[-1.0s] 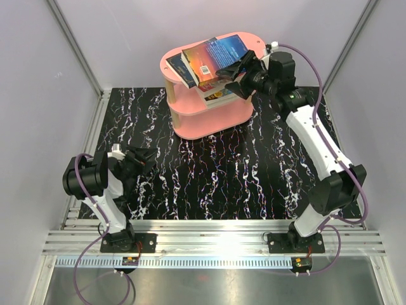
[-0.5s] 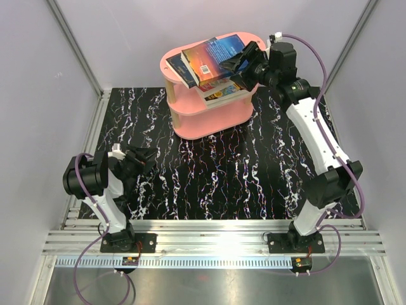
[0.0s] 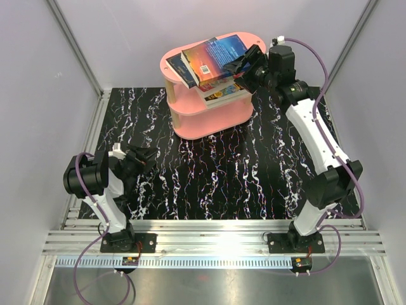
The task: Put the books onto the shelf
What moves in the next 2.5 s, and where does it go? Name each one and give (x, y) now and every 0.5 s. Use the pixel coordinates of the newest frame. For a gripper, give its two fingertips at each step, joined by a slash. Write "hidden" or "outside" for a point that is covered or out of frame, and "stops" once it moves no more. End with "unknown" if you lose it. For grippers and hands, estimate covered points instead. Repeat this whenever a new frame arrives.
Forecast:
blue and orange book: (214, 60) (211, 60) (207, 60) (203, 60) stops
robot's right gripper: (225, 67)/(235, 79) (228, 63)/(232, 68) (226, 62)/(230, 68) (220, 64)/(224, 69) (217, 67)/(230, 82) (241, 110)/(257, 112)

